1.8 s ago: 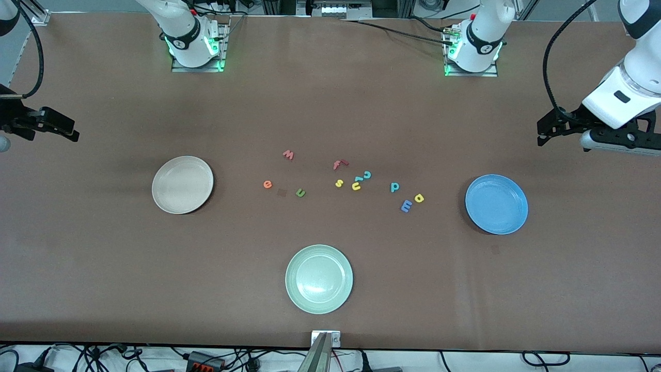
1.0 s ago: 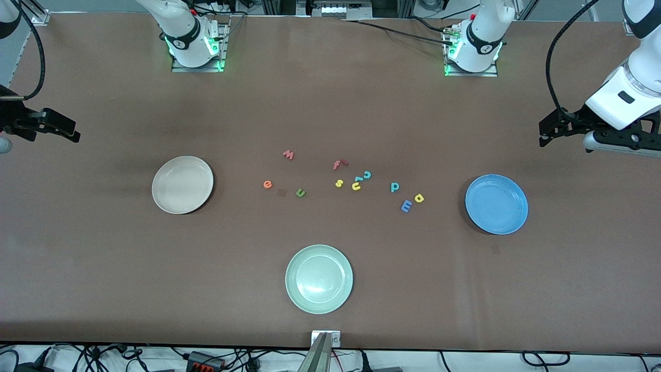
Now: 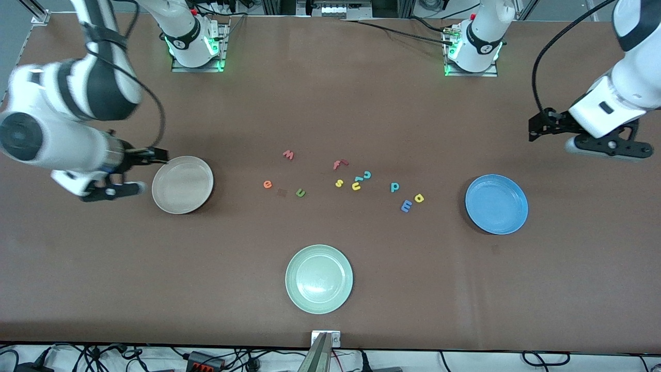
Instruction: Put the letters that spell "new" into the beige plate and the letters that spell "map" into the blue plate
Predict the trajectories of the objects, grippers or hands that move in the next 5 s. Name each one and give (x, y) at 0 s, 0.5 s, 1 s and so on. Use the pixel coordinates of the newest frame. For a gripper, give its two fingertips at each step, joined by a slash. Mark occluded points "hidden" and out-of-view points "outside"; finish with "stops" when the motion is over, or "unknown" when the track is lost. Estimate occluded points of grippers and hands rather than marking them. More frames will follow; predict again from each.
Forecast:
blue letter m: (406, 206) (406, 206) (406, 206) hidden hidden hidden hidden (475, 194) hidden hidden hidden
robot's left gripper: (532, 138)/(572, 144) (468, 172)/(501, 180) (410, 198)/(438, 209) (402, 205)/(420, 213) (400, 199)/(416, 207) (401, 203)/(409, 208) (411, 202)/(418, 205) (473, 203)/(482, 205) (476, 196)/(484, 198) (461, 194)/(487, 198) (423, 199)/(449, 193)
robot's right gripper: (130, 166)/(163, 161) (201, 177)/(231, 169) (233, 183)/(260, 173) (244, 185)/(270, 176) (245, 186)/(269, 178) (251, 190)/(273, 182) (254, 188)/(273, 181) (260, 186)/(272, 182) (262, 186)/(270, 184) (208, 191)/(216, 189) (184, 178)/(192, 177)

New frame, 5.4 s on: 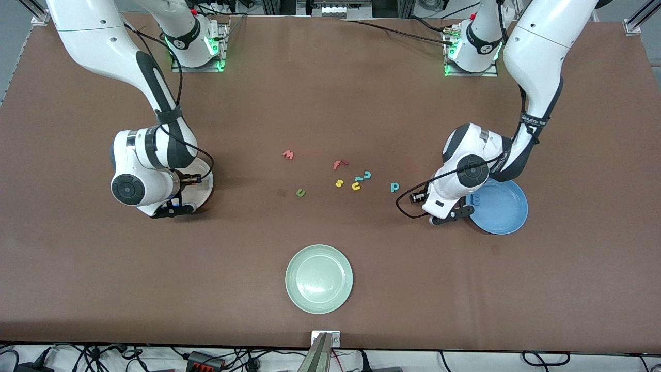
robot's left gripper: (416, 200)/(433, 194) (410, 200)/(423, 195) (416, 199)/(423, 196) (466, 198)/(475, 197) (497, 193)/(505, 193) (484, 192)/(508, 193) (426, 180)/(454, 189) (384, 179)/(410, 185) (390, 185)/(407, 188) (390, 184)/(400, 186) (404, 188)/(412, 189)
robot's right gripper: (182, 181)/(196, 179) (215, 196)/(242, 186) (278, 195)/(301, 180) (289, 198)/(308, 184) (294, 198)/(308, 187) (296, 198)/(307, 189) (297, 197)/(304, 192) (266, 209)/(273, 204) (195, 192)/(204, 189) (197, 177)/(206, 174) (193, 179)/(202, 176)

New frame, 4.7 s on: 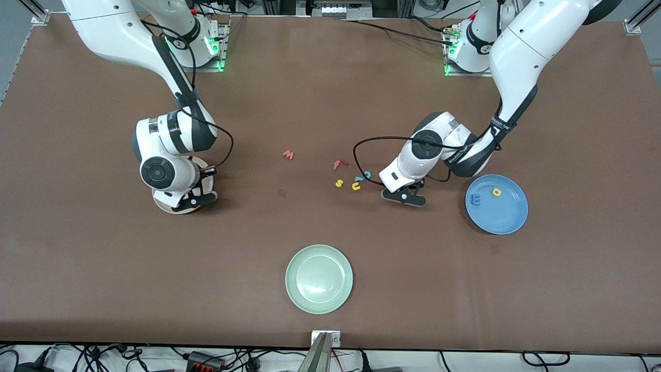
red letter w: (288, 155) (288, 155) (288, 155) hidden hidden hidden hidden hidden hidden (178, 188) (180, 189)
robot's left gripper: (393, 186)/(401, 188) (427, 190)/(435, 191) (493, 199)/(501, 201) (486, 200)/(500, 204) (491, 199)/(522, 208) (518, 186)/(556, 194) (540, 158)/(582, 166) (545, 145)/(587, 151) stops
robot's right gripper: (196, 177)/(205, 175) (190, 180)/(206, 176) (223, 177)/(248, 164) (276, 161)/(296, 143) (286, 158)/(298, 146) (283, 159)/(293, 148) (284, 158)/(290, 152) (274, 168)/(279, 163) (198, 195)/(206, 192) (172, 187)/(180, 185) (161, 193)/(184, 187)

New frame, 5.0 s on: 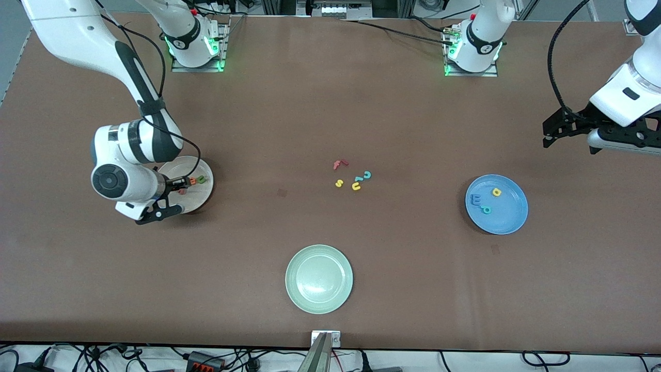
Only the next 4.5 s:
robot's right gripper: (162, 193)/(184, 187) (115, 194)/(149, 189) (53, 176)/(91, 177) (8, 148)/(49, 150) (21, 132)/(62, 135) (24, 120)/(65, 123) stops

